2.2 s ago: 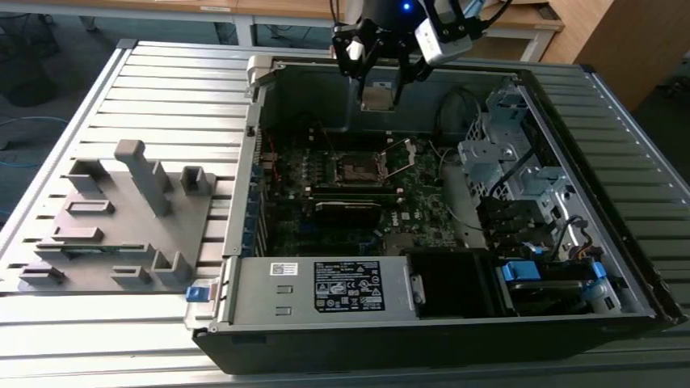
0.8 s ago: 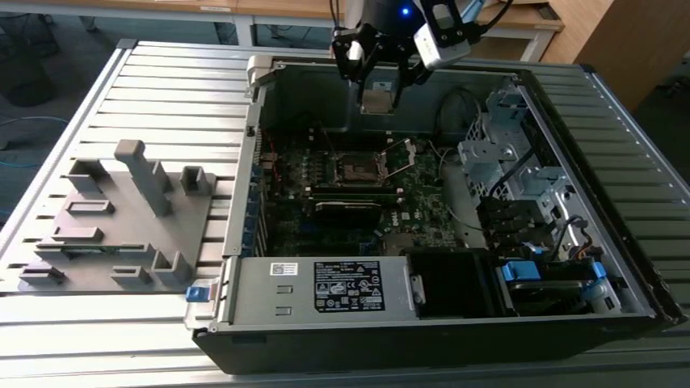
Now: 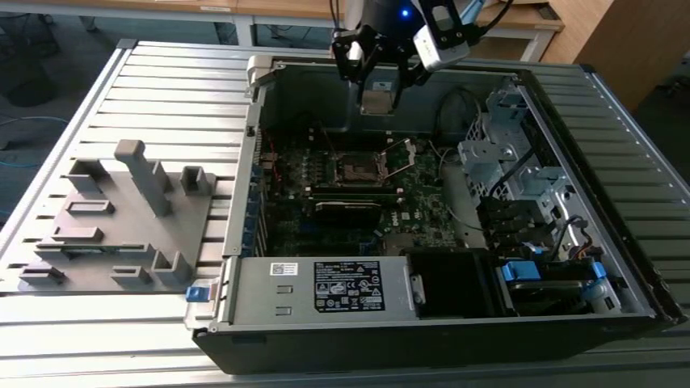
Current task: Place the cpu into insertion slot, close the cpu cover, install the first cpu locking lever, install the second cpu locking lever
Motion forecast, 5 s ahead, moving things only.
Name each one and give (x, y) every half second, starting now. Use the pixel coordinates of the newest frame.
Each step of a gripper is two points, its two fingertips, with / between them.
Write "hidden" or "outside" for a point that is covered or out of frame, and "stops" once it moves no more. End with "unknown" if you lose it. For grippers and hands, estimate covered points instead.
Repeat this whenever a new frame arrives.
silver square CPU chip: (377, 102) (377, 105) (375, 108) (373, 113) (371, 118) (370, 122) (370, 125) (369, 129) (368, 133) stops
gripper: (391, 106)/(361, 105) (390, 108)/(361, 107) (389, 111)/(360, 110) (387, 115)/(358, 114) (385, 120)/(357, 119) (384, 124)/(356, 123) (383, 127)/(355, 127) (382, 131)/(355, 131) (382, 134)/(354, 134) stops

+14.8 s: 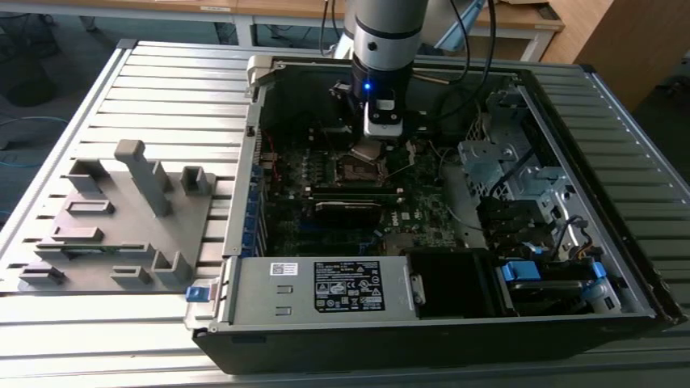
gripper: (383, 154)/(359, 144) (383, 155)/(360, 144) (383, 156)/(361, 144) (383, 158)/(363, 144) (383, 159)/(364, 144) (382, 160)/(365, 144) (382, 162)/(367, 144) (382, 163)/(368, 145) stops

